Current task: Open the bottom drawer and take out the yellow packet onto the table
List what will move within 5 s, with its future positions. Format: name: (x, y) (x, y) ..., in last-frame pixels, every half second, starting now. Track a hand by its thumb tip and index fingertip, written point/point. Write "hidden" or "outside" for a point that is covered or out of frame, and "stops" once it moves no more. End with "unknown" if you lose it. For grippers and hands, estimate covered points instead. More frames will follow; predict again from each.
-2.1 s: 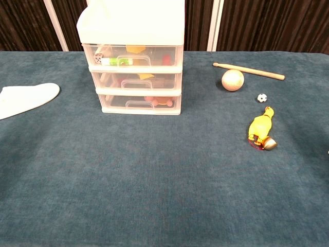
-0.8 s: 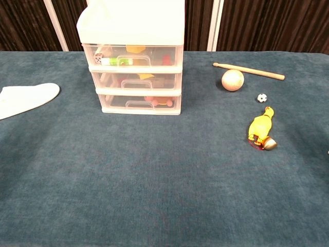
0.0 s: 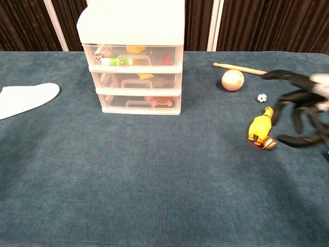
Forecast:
yellow packet: (145, 75) (145, 75) (145, 75) (145, 75) (145, 75) (145, 75) (145, 75) (145, 75) (144, 76) (140, 78) (135, 84)
clear plastic drawer: (139, 75) (139, 75) (139, 75) (139, 75) (139, 75) (139, 75) (139, 75) (139, 75) (137, 76) (133, 79) (130, 84)
five-fingered robot hand: (278, 137)/(263, 77) (202, 122)/(199, 82) (164, 123)/(167, 92) (145, 120)/(149, 93) (132, 115)/(136, 90) (125, 111)/(128, 86) (121, 115)/(124, 90) (120, 113)/(124, 87) (116, 115)/(121, 88) (113, 119)/(116, 93) (111, 127)/(110, 101)

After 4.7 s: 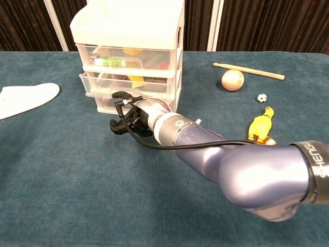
yellow packet: (137, 80) (133, 86) (131, 90) (131, 91) (131, 91) (131, 91) hidden hidden (129, 95) (128, 100) (128, 102)
clear plastic drawer: (132, 81) (128, 87) (126, 91) (126, 92) (126, 92) (126, 92) (126, 92) (126, 92) (124, 96) (123, 100) (122, 102)
five-fingered robot hand: (112, 121)/(113, 96) (110, 131)/(108, 104) (109, 142)/(105, 114) (111, 140)/(106, 107) (120, 128)/(112, 91) (126, 122)/(117, 85) (127, 123)/(119, 90) (128, 124)/(120, 96) (128, 129)/(118, 102) (129, 134)/(117, 108) (125, 129)/(113, 98)

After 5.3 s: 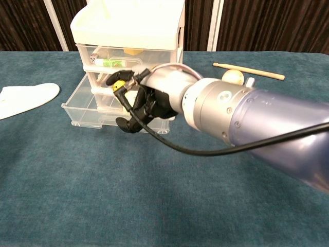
five-fingered robot hand: (118, 120)/(108, 83) (124, 95)/(97, 55) (130, 84)/(90, 50) (137, 93)/(89, 70) (147, 95)/(96, 81) (149, 98)/(101, 90) (149, 104)/(107, 98) (145, 105)/(113, 100) (141, 107)/(120, 103) (139, 110)/(124, 105) (137, 108)/(122, 103)

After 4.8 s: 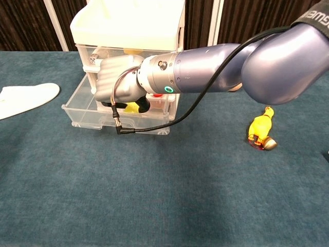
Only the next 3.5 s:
yellow packet: (131, 105) (123, 100) (134, 73) (192, 84) (214, 108) (216, 131) (217, 134) (217, 134)
five-fingered robot hand: (140, 111)/(125, 106) (132, 104)/(118, 98) (142, 80)/(123, 71) (201, 90)/(185, 82) (222, 114)/(209, 107) (224, 125)/(188, 107) (264, 91)/(220, 58) outside

